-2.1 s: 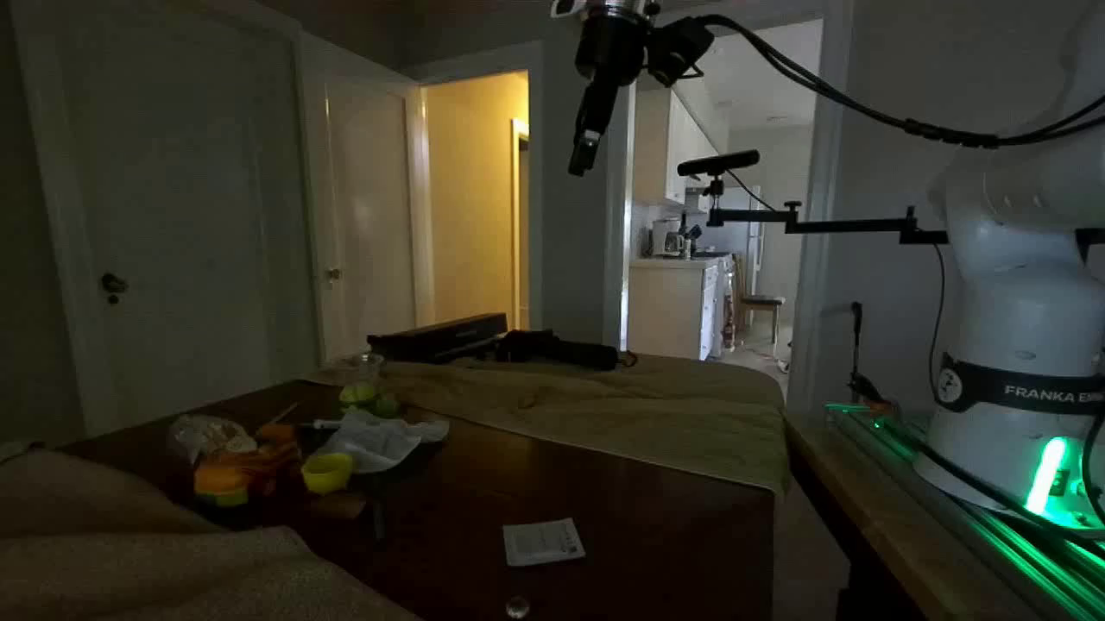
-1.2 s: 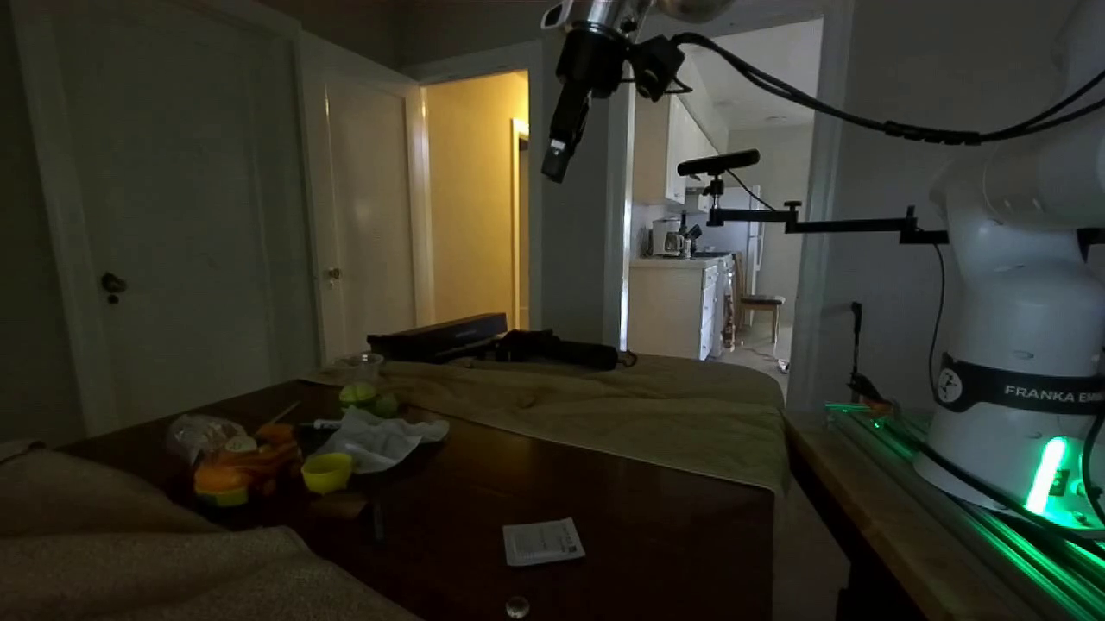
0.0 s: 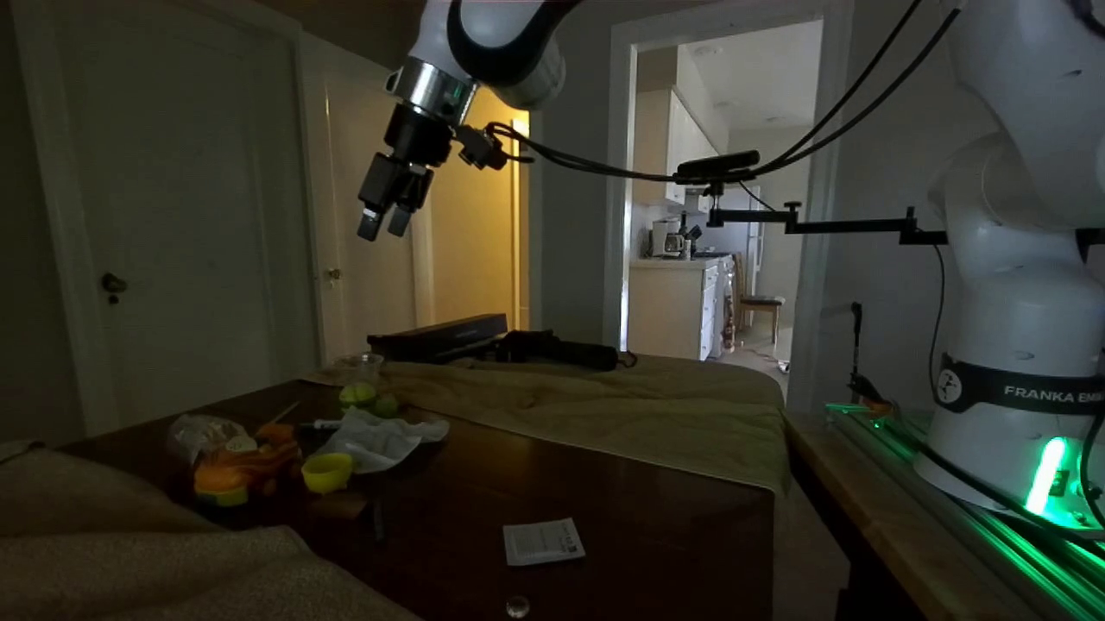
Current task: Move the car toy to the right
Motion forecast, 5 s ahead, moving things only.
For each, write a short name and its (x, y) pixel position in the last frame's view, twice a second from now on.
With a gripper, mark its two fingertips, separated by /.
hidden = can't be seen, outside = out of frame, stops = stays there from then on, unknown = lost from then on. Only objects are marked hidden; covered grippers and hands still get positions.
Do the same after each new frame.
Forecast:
gripper: (393, 233)/(367, 237) (393, 236)/(364, 240) (354, 272)/(317, 278) (302, 305)/(251, 311) (311, 328)/(251, 337) (309, 330)/(247, 339) (327, 352)/(256, 362) (338, 377)/(264, 386) (350, 383)/(281, 386) (352, 386)/(284, 389) (327, 418)/(260, 413)

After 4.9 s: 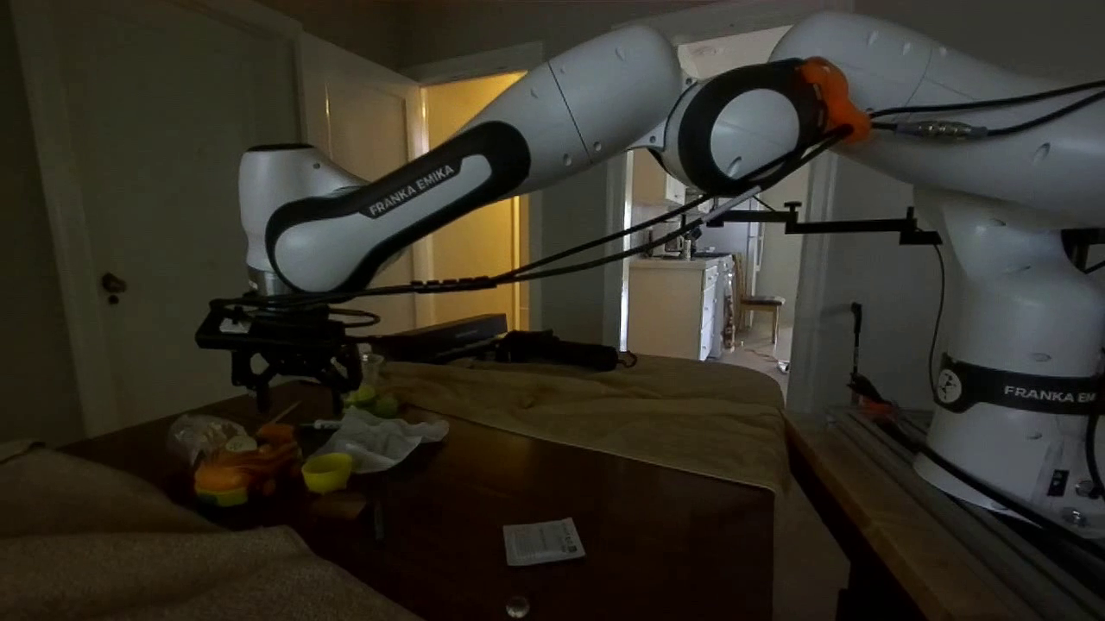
orange toy car: (247, 467) (247, 467) (247, 467) (245, 467) (232, 470) (230, 470) (231, 430) (261, 364) (300, 333) (304, 319) (283, 311)
gripper: (336, 410)/(269, 407) (295, 423)/(224, 412) (281, 432)/(208, 418) (294, 449)/(225, 436) (281, 452)/(228, 441) (278, 452)/(238, 444) (277, 425)/(238, 415) (300, 352)/(268, 339) (339, 320)/(317, 305) (343, 310)/(324, 294) (314, 298)/(286, 284)

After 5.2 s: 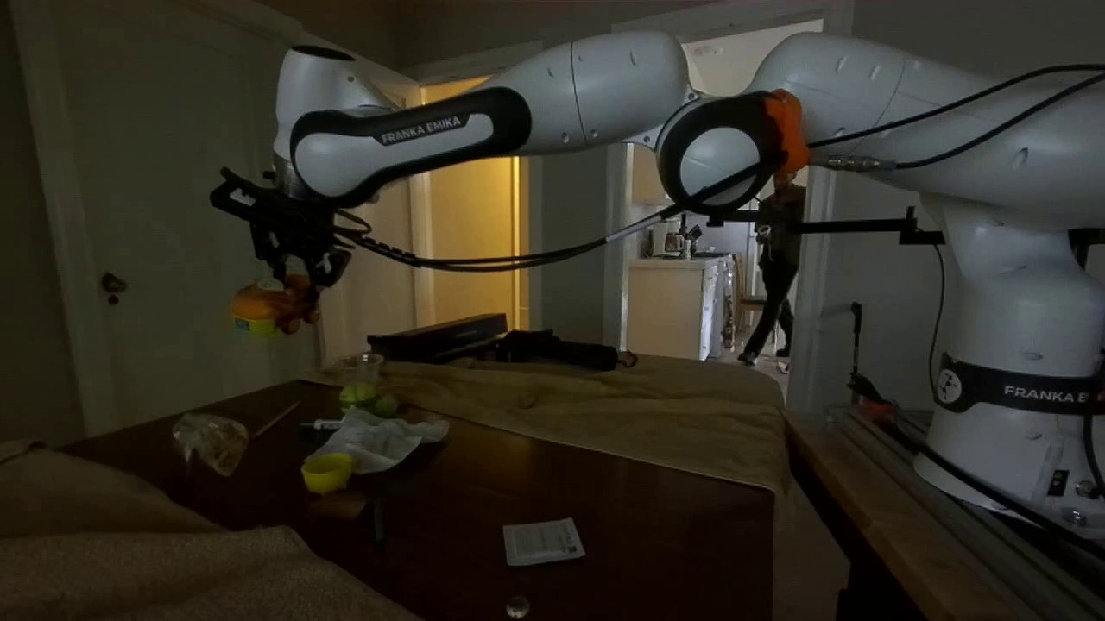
orange toy car: (274, 307) (278, 309) (289, 304) (301, 299) (317, 292) (361, 277) (395, 283) (401, 283) (423, 283) (436, 296) (449, 309)
gripper: (311, 297)/(280, 284) (315, 299)/(284, 287) (317, 300)/(286, 288) (317, 303)/(286, 291) (345, 279)/(314, 272) (377, 260)/(350, 259) (413, 271)/(388, 270) (413, 273)/(388, 272) (430, 268)/(412, 271) (442, 291)/(433, 294) (453, 303)/(446, 305)

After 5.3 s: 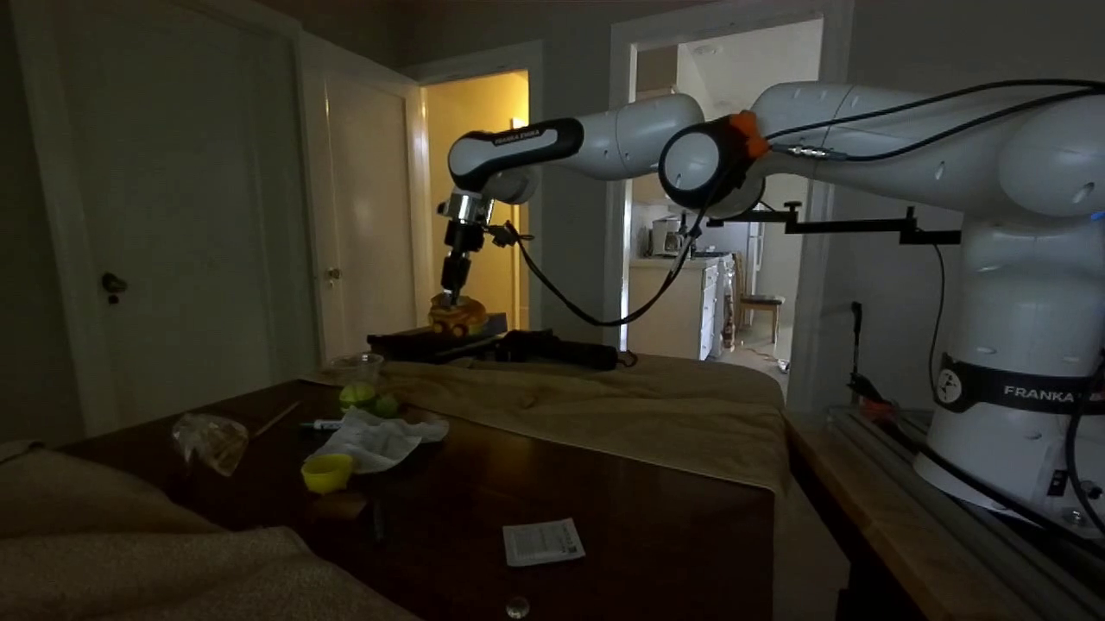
orange toy car: (458, 317) (486, 318) (506, 333) (510, 356) stops
gripper: (453, 305)/(448, 308) (478, 307)/(481, 311) (493, 322)/(505, 326) (494, 354)/(513, 358) (495, 360)/(515, 363) (495, 360)/(515, 363) (493, 358)/(517, 362) (491, 356)/(524, 361) (478, 329)/(505, 338) (446, 297)/(460, 310) (421, 285)/(421, 295)

